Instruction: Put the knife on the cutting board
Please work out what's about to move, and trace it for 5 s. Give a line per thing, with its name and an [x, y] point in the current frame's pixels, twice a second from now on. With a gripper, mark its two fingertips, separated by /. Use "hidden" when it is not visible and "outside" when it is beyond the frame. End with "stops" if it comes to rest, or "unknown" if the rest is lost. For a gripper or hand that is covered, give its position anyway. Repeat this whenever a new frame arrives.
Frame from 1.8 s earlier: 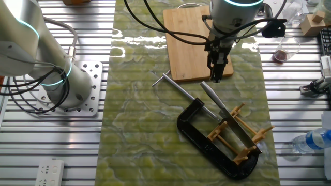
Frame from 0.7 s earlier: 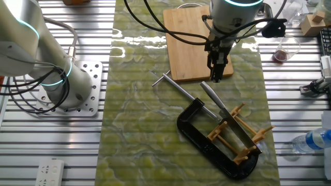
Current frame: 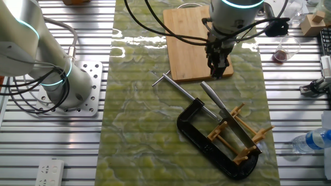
gripper: [210, 57]/[214, 78] [209, 64]/[214, 73] [217, 76]/[217, 76] [222, 91]/[222, 91] [226, 102]/[227, 102] [229, 106]/[229, 106] [230, 101]/[230, 101] [227, 101]/[233, 101] [228, 105]/[235, 104] [238, 126]/[245, 125] [241, 135]/[252, 131]

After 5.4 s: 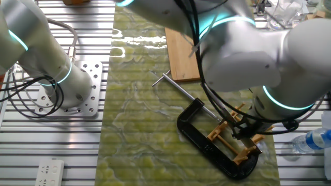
steel cleaver knife: [232, 118] [233, 118] [234, 118] [234, 119] [235, 119] [237, 117] [238, 114] [240, 110] [241, 107] [242, 105] [242, 97]
gripper: [240, 137]/[252, 132] [239, 136]/[250, 131] [237, 136]/[248, 132] [235, 137]/[246, 133] [240, 135]/[243, 135] [243, 134]/[244, 134] [247, 130]/[248, 130] [247, 126]/[248, 126] [247, 124]/[247, 124] [246, 121]/[246, 121] [243, 113]/[243, 113]

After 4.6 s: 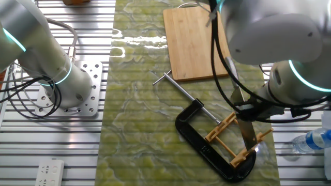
steel cleaver knife: [242, 104] [242, 95] [238, 90] [235, 85] [232, 81] [232, 80] [231, 65] [233, 56] stops
gripper: [245, 119]/[246, 119] [242, 111]/[242, 111] [234, 97]/[234, 97] [230, 88]/[230, 88] [230, 87]/[230, 87] [229, 86]/[229, 86] [223, 69]/[224, 69] [222, 62]/[222, 62] stops

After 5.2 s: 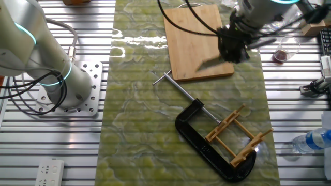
steel cleaver knife: [235, 54] [232, 35] [228, 19] [228, 20] [230, 25] [230, 25] [225, 18] [220, 10] [219, 8] [219, 10] [217, 12]
gripper: [221, 57]/[221, 58] [217, 32]/[217, 33] [214, 20]/[214, 20] [214, 24]/[214, 24] [216, 31]/[216, 31] [216, 31]/[217, 31] [211, 21]/[211, 21] [206, 10]/[206, 10] [205, 10]/[206, 10] [205, 14]/[205, 14] [202, 16]/[202, 16]

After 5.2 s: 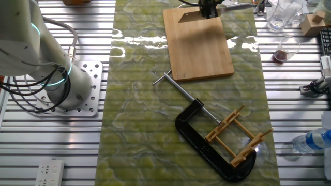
steel cleaver knife: [216, 13] [210, 14] [210, 16] stops
gripper: [200, 16]/[200, 17] [197, 18]/[197, 18] [196, 20]/[197, 20] stops

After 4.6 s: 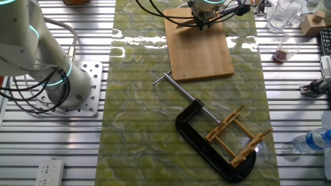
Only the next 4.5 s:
steel cleaver knife: [210, 18] [210, 18] [210, 18] [210, 19] [207, 21] [204, 25] stops
gripper: [196, 22]/[196, 23] [196, 22]/[196, 23] [196, 22]/[196, 23] [196, 22]/[196, 22] [195, 21]/[196, 24] [195, 20]/[197, 25] [195, 23]/[197, 27] [201, 31]/[201, 31] [211, 37]/[211, 37] [208, 40]/[208, 40]

